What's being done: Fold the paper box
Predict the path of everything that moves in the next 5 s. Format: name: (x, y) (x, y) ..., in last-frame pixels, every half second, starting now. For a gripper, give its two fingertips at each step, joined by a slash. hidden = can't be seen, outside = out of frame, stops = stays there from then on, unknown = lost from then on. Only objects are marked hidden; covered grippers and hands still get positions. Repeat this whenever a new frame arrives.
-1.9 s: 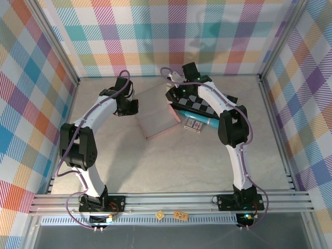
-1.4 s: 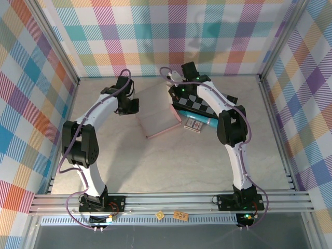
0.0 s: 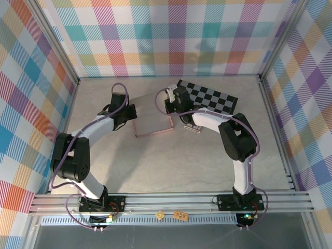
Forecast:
pink paper box: (151, 115) (152, 116) (153, 118) (154, 121) (157, 123) (159, 127) stops
robot's left gripper: (133, 112)/(133, 112) (133, 115)/(133, 115) (134, 117)/(134, 117) (135, 121)/(135, 121) (137, 126)/(137, 126) (138, 129)/(143, 129) (130, 131)/(138, 127) (133, 114)/(139, 109) (139, 119)/(143, 115) (140, 123)/(143, 120) (141, 125)/(143, 123)
robot's right gripper: (166, 101)/(166, 101) (167, 104)/(167, 104) (167, 106)/(168, 106) (165, 111)/(171, 109) (164, 111)/(174, 110) (175, 103)/(182, 106) (178, 114)/(183, 119) (177, 113)/(183, 118) (175, 115)/(180, 120) (176, 116)/(180, 120) (177, 119)/(181, 123)

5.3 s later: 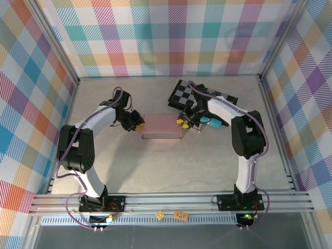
robot's left gripper: (142, 127)/(144, 125) (142, 131)/(144, 129) (139, 128)/(145, 125) (140, 130)/(146, 127) (142, 132)/(145, 130) stops
robot's right gripper: (178, 123)/(181, 126) (179, 126)/(181, 128) (180, 126)/(184, 128) (180, 126)/(186, 130) (181, 129)/(185, 132) (180, 130)/(184, 132) (179, 130)/(181, 131) (180, 130)/(181, 131) (178, 128)/(184, 131) (177, 123)/(184, 127) (175, 122)/(183, 126)

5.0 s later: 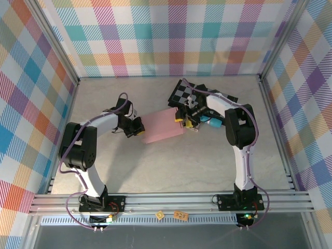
pink paper box: (161, 126) (161, 125) (160, 122) (162, 128) (167, 136) (170, 139) (174, 142) (176, 144) stops
robot's left gripper: (143, 132)/(143, 132) (143, 132)/(143, 132) (136, 125)/(142, 122) (158, 118)/(165, 125) (161, 136)/(164, 149) (164, 136)/(165, 148) (166, 140)/(167, 149) (168, 140)/(169, 148) stops
robot's right gripper: (175, 121)/(183, 126) (169, 121)/(176, 125) (165, 119)/(169, 123) (170, 122)/(174, 127) (177, 131)/(180, 137) (178, 135)/(180, 141) (179, 137)/(184, 147) (190, 127)/(198, 141) (195, 124)/(202, 138) (189, 125)/(195, 140) (189, 126)/(195, 139)

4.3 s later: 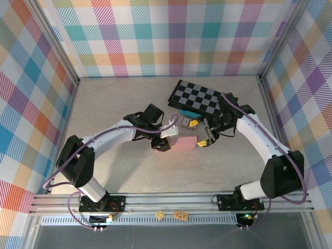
robot's right gripper: (191, 127)/(197, 142) (189, 124)/(195, 138) (189, 128)/(195, 141) (188, 121)/(196, 133) (201, 121)/(207, 122) (197, 136)/(203, 133) (197, 131)/(203, 127) (194, 132)/(200, 128) (195, 132)/(198, 130) (196, 132)/(196, 132) (195, 132)/(195, 131)

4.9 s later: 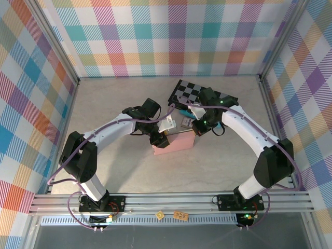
robot's left gripper: (166, 137)/(168, 144) (166, 137)/(168, 144) (166, 136)/(168, 144) (165, 135)/(168, 143) (166, 134)/(169, 141) (162, 128)/(167, 137) (146, 133)/(151, 136) (144, 140)/(149, 143) (143, 135)/(149, 137) (146, 136)/(152, 138) (144, 138)/(150, 140)

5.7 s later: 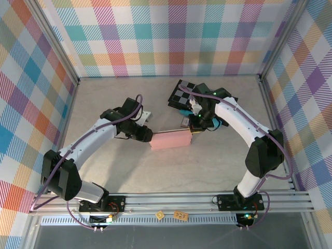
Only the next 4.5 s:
robot's left gripper: (145, 137)/(150, 138) (143, 135)/(148, 137) (145, 135)/(149, 136) (148, 134)/(148, 134) (148, 134)/(148, 134) (151, 135)/(151, 135) (152, 136)/(152, 136) (152, 139)/(152, 139) (152, 142)/(152, 142) (152, 142)/(152, 142)

